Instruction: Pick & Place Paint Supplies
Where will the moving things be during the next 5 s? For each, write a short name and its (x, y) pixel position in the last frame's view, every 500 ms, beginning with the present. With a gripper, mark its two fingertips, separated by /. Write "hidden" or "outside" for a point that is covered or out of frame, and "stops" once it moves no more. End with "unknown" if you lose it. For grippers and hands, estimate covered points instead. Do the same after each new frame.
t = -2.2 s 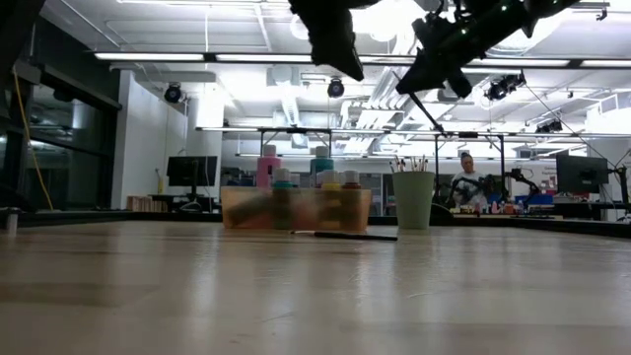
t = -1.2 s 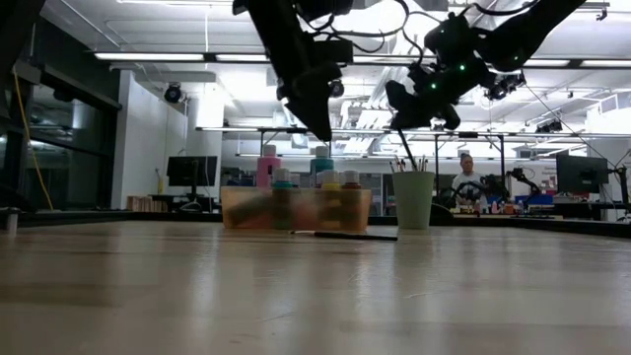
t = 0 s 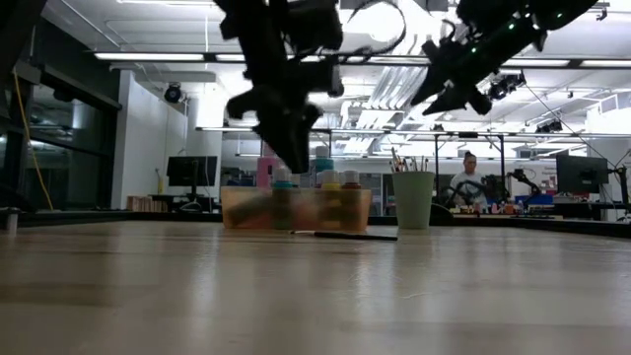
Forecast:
black-handled paintbrush: (345, 236) (345, 236) (345, 236) (345, 236) (345, 236) (336, 231) (379, 143) (394, 94) (401, 75) stops
robot's left gripper: (305, 169)/(297, 171) (295, 205)/(287, 206) (299, 225)/(290, 227) (295, 232)/(286, 234) (292, 233)/(289, 234) (283, 227)/(283, 227) (339, 149)/(339, 149) (372, 77)/(372, 77) stops
robot's right gripper: (410, 107)/(420, 116) (413, 85)/(422, 96) (413, 88)/(422, 99) (413, 87)/(421, 98) (413, 87)/(421, 98) (410, 81)/(417, 94) (420, 83)/(426, 100) (418, 74)/(420, 97) (400, 56)/(397, 93) (376, 69)/(373, 95) (377, 81)/(376, 83)

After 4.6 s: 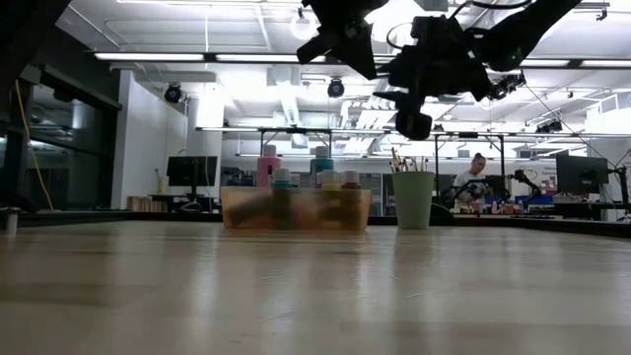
black-handled paintbrush: (402, 74) (401, 81) (397, 97) (407, 106) (417, 116) (421, 133) (415, 159) (410, 182) stops
robot's left gripper: (370, 77)/(370, 77) (370, 78)/(370, 78) (358, 82)/(354, 87) (357, 92)/(358, 90) (375, 106)/(377, 104) (375, 109)/(376, 108) (323, 94)/(324, 92) (273, 81)/(274, 80) (249, 91)/(250, 89) (222, 94)/(223, 92) (209, 96)/(210, 95)
robot's right gripper: (375, 71)/(373, 93) (377, 81)/(377, 82) (372, 94)/(372, 95) (384, 100)/(384, 100) (402, 102)/(403, 103) (414, 120)/(414, 120) (405, 141)/(406, 141) (396, 145)/(401, 149) (399, 106)/(400, 118) (464, 30)/(457, 48) (494, 18)/(483, 38)

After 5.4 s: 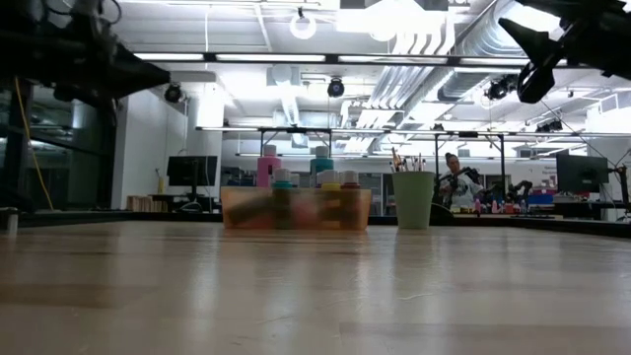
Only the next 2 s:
robot's left gripper: (173, 81)/(174, 79) (165, 84)/(164, 82) (150, 134)/(150, 133) (152, 140)/(152, 139) (152, 141)/(151, 140)
robot's right gripper: (511, 1)/(498, 22) (503, 22)/(492, 42) (509, 29)/(496, 46) (508, 44)/(495, 60) (508, 47)/(495, 63)

